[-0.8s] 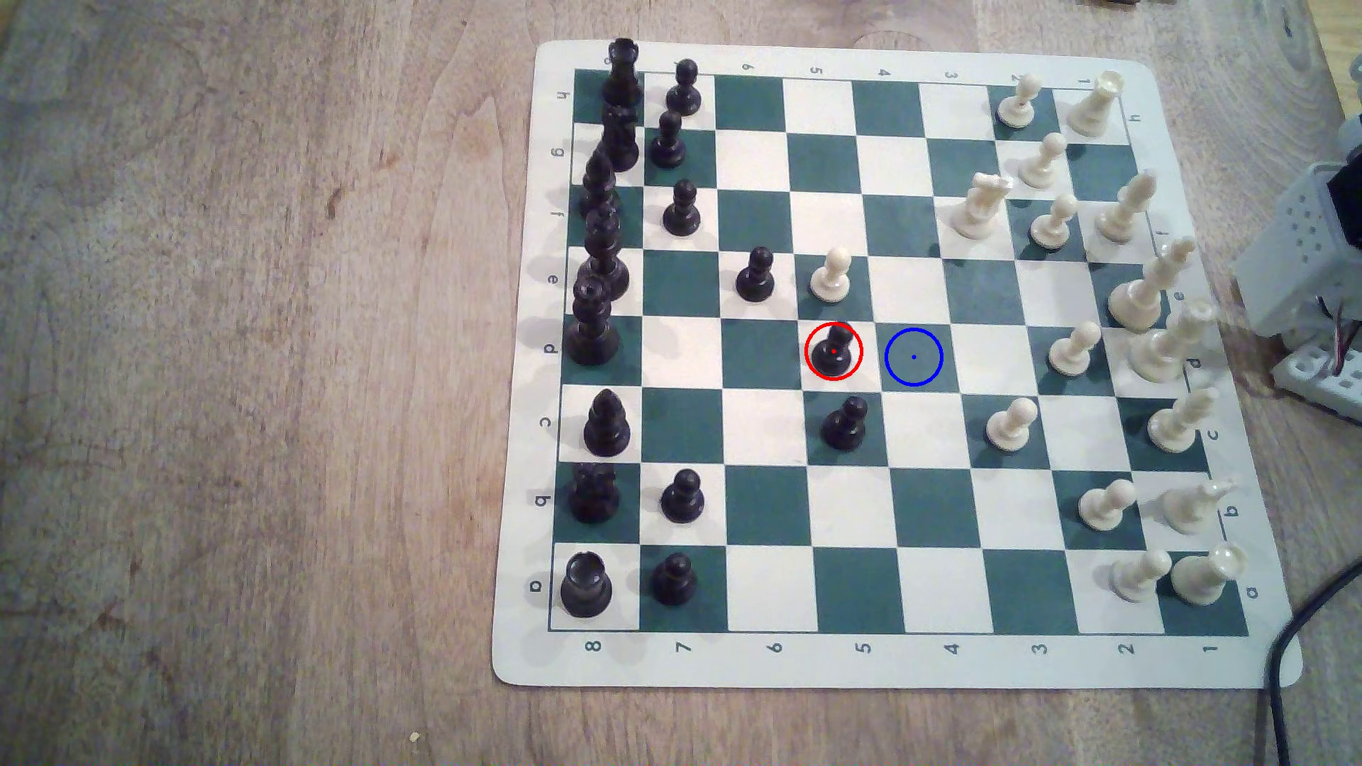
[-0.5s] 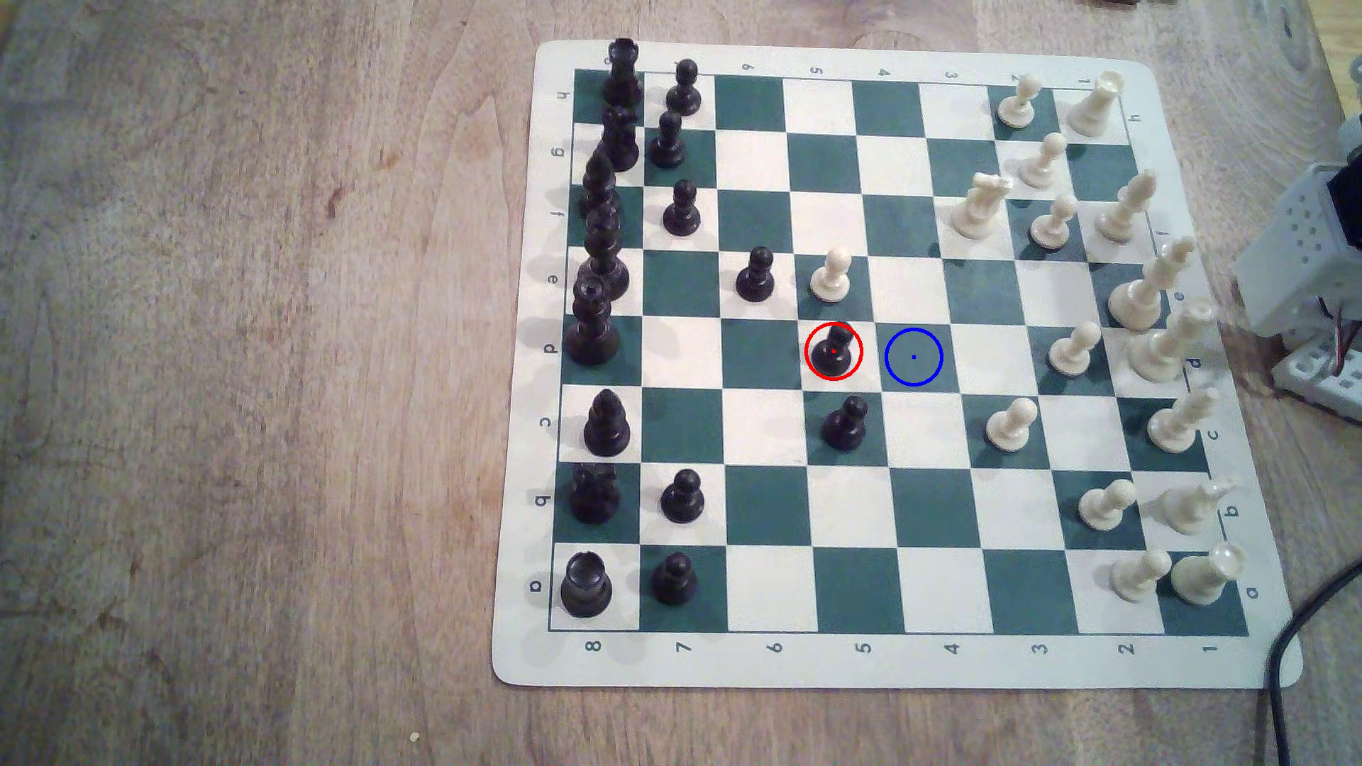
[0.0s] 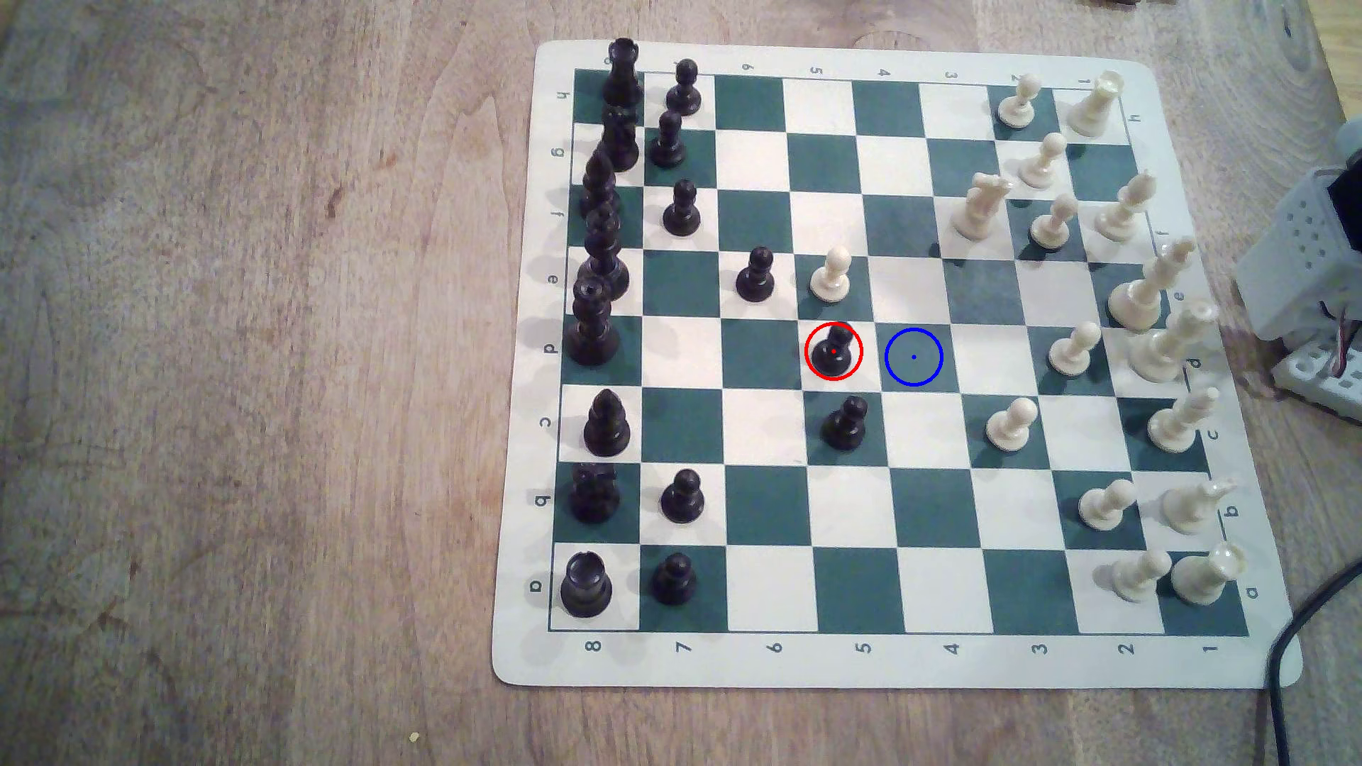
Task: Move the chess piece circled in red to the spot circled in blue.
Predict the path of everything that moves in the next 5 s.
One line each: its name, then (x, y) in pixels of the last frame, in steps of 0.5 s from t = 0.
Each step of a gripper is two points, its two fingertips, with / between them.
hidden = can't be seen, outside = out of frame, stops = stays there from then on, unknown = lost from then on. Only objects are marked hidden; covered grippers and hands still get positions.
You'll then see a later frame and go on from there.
black pawn: (834, 351) (834, 351) (834, 351) (834, 351) (834, 351) (834, 351) (833, 343) (831, 331) (864, 326) (910, 333) (921, 344)
gripper: outside outside (989, 226)/(989, 226) (901, 334)/(901, 324) (856, 336)/(865, 310) (826, 358)/(835, 333) (827, 358)/(833, 342) (828, 359)/(831, 349) (849, 311)/(852, 301) (923, 330)/(925, 319) (913, 353)/(915, 342)

